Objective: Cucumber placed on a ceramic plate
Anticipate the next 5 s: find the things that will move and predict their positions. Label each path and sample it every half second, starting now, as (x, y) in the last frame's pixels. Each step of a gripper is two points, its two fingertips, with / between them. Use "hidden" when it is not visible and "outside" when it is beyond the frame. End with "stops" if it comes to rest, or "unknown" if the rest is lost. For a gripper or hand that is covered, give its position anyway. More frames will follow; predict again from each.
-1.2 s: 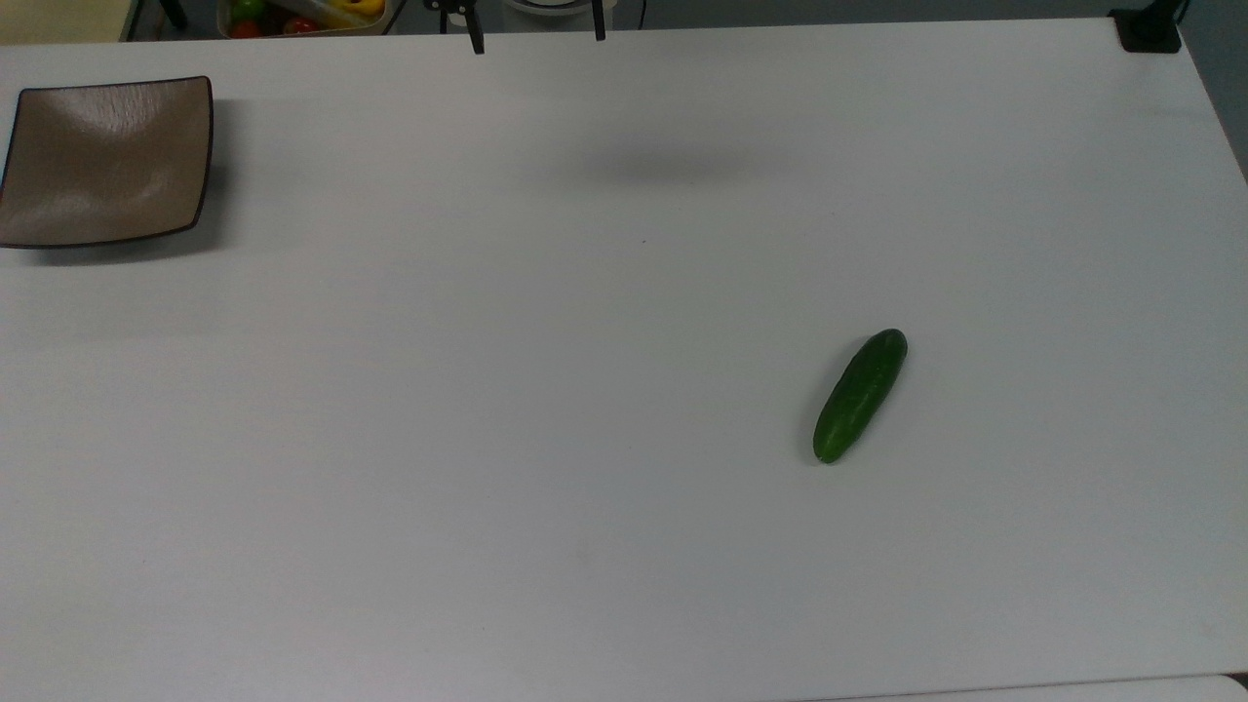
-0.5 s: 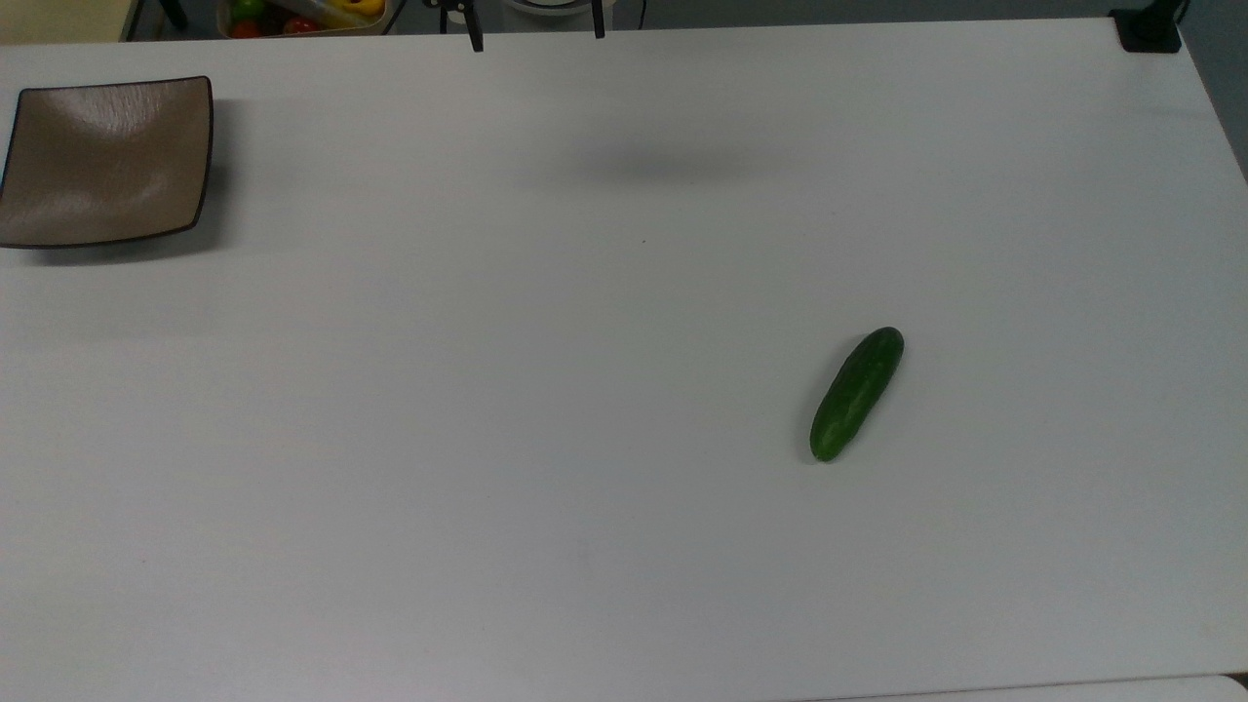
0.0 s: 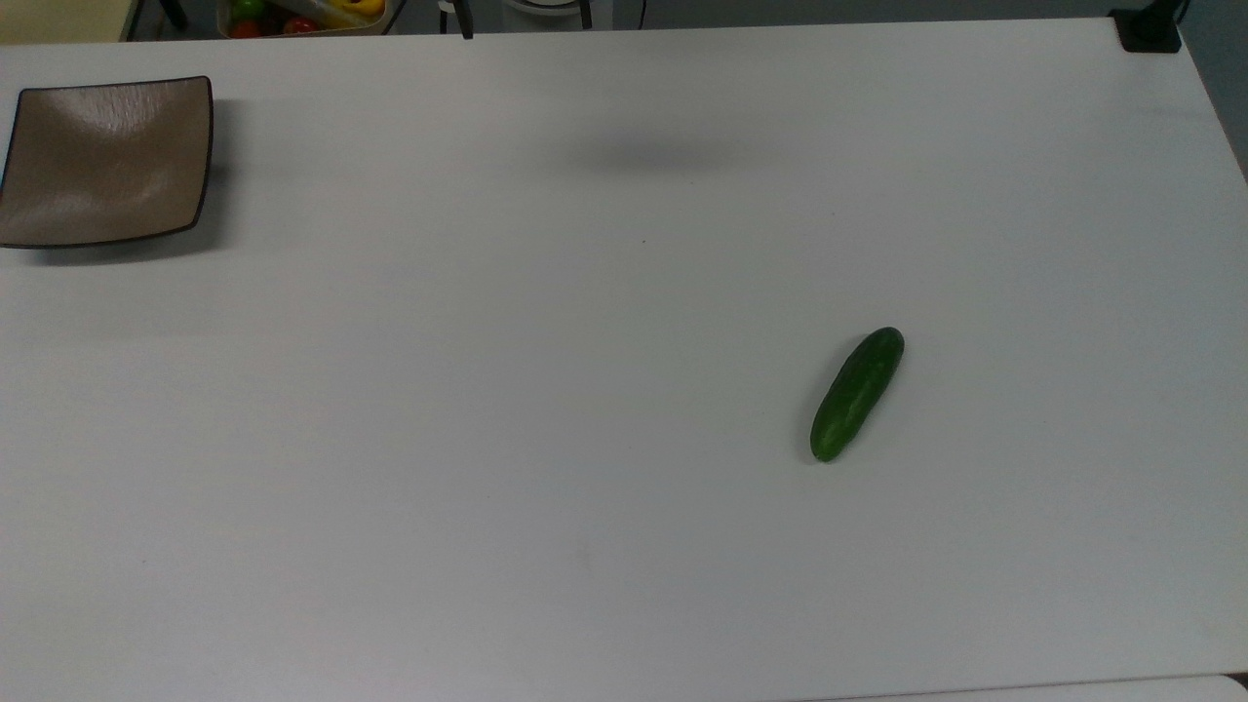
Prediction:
green cucumber: (858, 394) (858, 394) (858, 394) (858, 394) (858, 394) (858, 394) (858, 394) (858, 394) (861, 398) (863, 398) (840, 348)
black two-finger gripper: (468, 37)/(587, 27) (564, 26)/(671, 56) (661, 131)/(763, 168) (743, 252)/(839, 289) (799, 337)/(894, 371) (816, 378)/(912, 407) (822, 388)/(919, 411) (821, 395)/(913, 414) (828, 402)/(901, 416) (837, 401)/(890, 411) (812, 350)/(870, 358)

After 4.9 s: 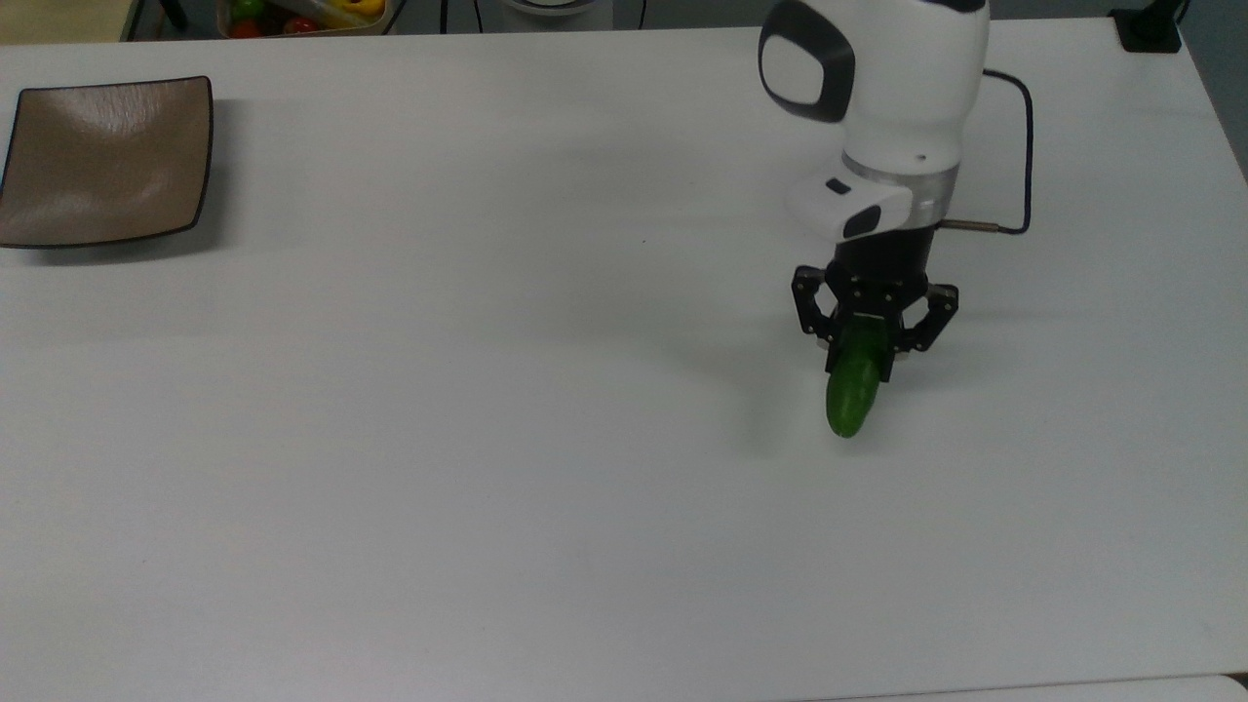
green cucumber: (856, 369) (754, 236) (529, 144) (260, 102) (144, 114) (103, 143) (96, 162) (105, 168) (120, 166) (89, 169) (121, 166)
black two-finger gripper: (829, 371)/(885, 380) (725, 238)/(786, 238) (501, 148)/(564, 138) (231, 106)/(295, 94) (118, 118)/(176, 111) (78, 147)/(132, 144) (69, 159)/(134, 156) (62, 112)/(146, 106) (55, 10)/(150, 0) outside outside

